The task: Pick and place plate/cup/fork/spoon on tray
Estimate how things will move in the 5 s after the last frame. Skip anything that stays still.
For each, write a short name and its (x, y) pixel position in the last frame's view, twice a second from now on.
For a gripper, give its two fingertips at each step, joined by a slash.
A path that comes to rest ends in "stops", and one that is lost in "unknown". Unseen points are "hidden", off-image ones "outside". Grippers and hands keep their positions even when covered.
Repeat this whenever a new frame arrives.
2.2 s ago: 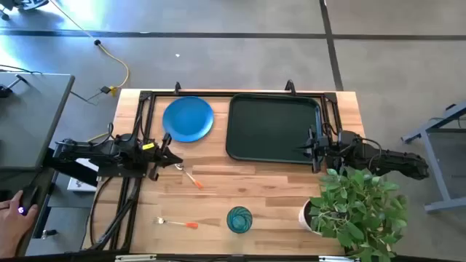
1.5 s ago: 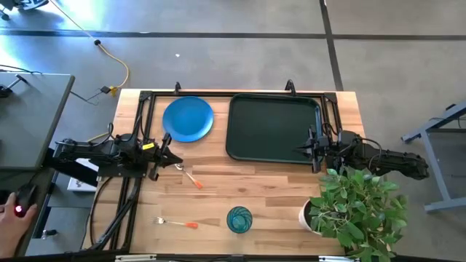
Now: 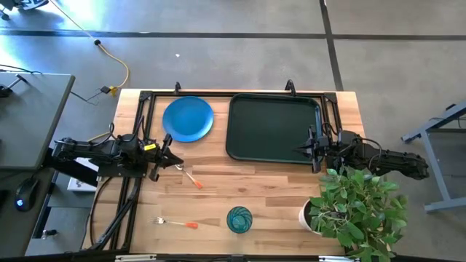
robot's left gripper: (183, 162)/(183, 163) (180, 157)/(180, 158) (184, 153)/(184, 153) (185, 148)/(185, 149) (183, 135)/(184, 136) (181, 125)/(183, 129) (182, 128)/(185, 132) (180, 125)/(183, 128) (174, 120)/(180, 125) (171, 111)/(178, 115) (171, 105)/(178, 108)
robot's right gripper: (291, 149)/(291, 149) (291, 147)/(291, 147) (295, 131)/(295, 131) (307, 112)/(307, 112) (298, 119)/(299, 119) (273, 107)/(278, 105) (240, 106)/(246, 103) (232, 122)/(237, 118) (232, 124)/(237, 120) (230, 126)/(235, 122) (229, 130)/(233, 125)

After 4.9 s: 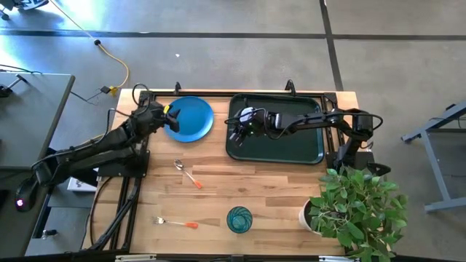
robot's left gripper: (173, 106)/(179, 109) (170, 105)/(177, 107) (172, 99)/(179, 100) (175, 98)/(182, 100) (181, 96)/(187, 99) (175, 86)/(183, 90) (170, 84)/(178, 89) (169, 88)/(177, 93) (166, 86)/(174, 91) stops
robot's right gripper: (229, 130)/(233, 125) (228, 127)/(231, 122) (227, 127)/(231, 121) (229, 132)/(233, 126) (215, 119)/(219, 116) (208, 115)/(213, 113) (207, 112)/(213, 111) (202, 121)/(206, 117) (193, 138)/(195, 132) stops

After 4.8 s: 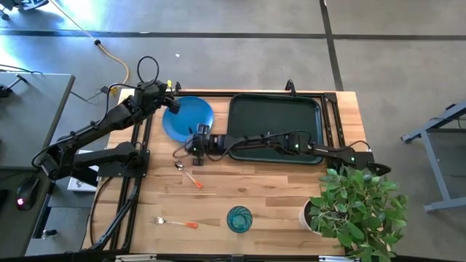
blue plate: (188, 119) (187, 118) (187, 116) (191, 113) (199, 119) (198, 118) (195, 118) (215, 115) (246, 117) (273, 121) (279, 123)
robot's right gripper: (191, 146)/(192, 139) (194, 138)/(195, 132) (196, 137)/(196, 133) (198, 136)/(198, 134) (203, 141)/(203, 141) (201, 136)/(201, 136) (194, 142)/(194, 142) (213, 133)/(213, 133) (240, 133)/(240, 133) (259, 138)/(259, 138) (264, 140)/(264, 140)

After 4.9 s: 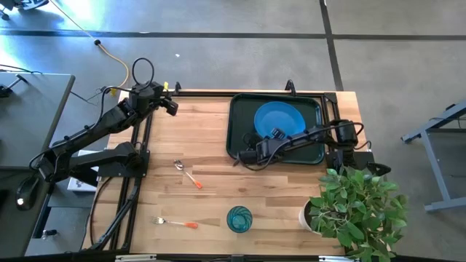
robot's left gripper: (164, 88)/(172, 92) (164, 88)/(172, 92) (165, 87)/(173, 92) (178, 89)/(184, 94) (177, 86)/(183, 93) (172, 86)/(179, 92) (180, 94)/(184, 103) (169, 90)/(173, 99) (165, 87)/(171, 95) (158, 83)/(164, 91) (159, 80)/(166, 88)
robot's right gripper: (265, 140)/(265, 140) (260, 145)/(260, 145) (255, 142)/(258, 139) (236, 136)/(240, 130) (207, 151)/(210, 144) (203, 153)/(206, 146) (194, 148)/(196, 142) (191, 146)/(193, 141) (184, 154)/(186, 149) (176, 161)/(178, 157) (183, 162)/(185, 158)

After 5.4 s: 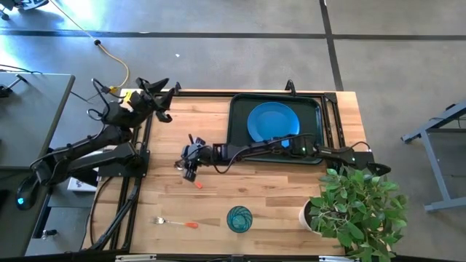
spoon with orange handle: (188, 174) (188, 174) (188, 174) (187, 176) (187, 177) (190, 175) (193, 173) (194, 171) (198, 167) (202, 163) (200, 164)
robot's right gripper: (180, 162)/(181, 157) (185, 167)/(188, 159) (191, 167)/(194, 160) (183, 176)/(185, 169) (187, 180)/(188, 173) (198, 172)/(200, 166) (200, 171)/(201, 168) (202, 171)/(202, 171) (206, 167)/(206, 167) (204, 165)/(204, 165) (209, 163)/(209, 163)

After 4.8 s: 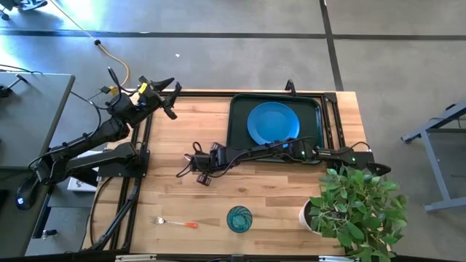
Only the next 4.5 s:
spoon with orange handle: (200, 164) hidden hidden hidden hidden hidden (246, 132) stops
robot's right gripper: (205, 164)/(205, 164) (211, 157)/(211, 157) (218, 154)/(218, 154) (217, 149)/(217, 149) (240, 133)/(240, 133) (246, 129)/(246, 129) (241, 122)/(241, 122) (240, 125)/(240, 125) (239, 129)/(244, 124) (240, 132)/(242, 130)

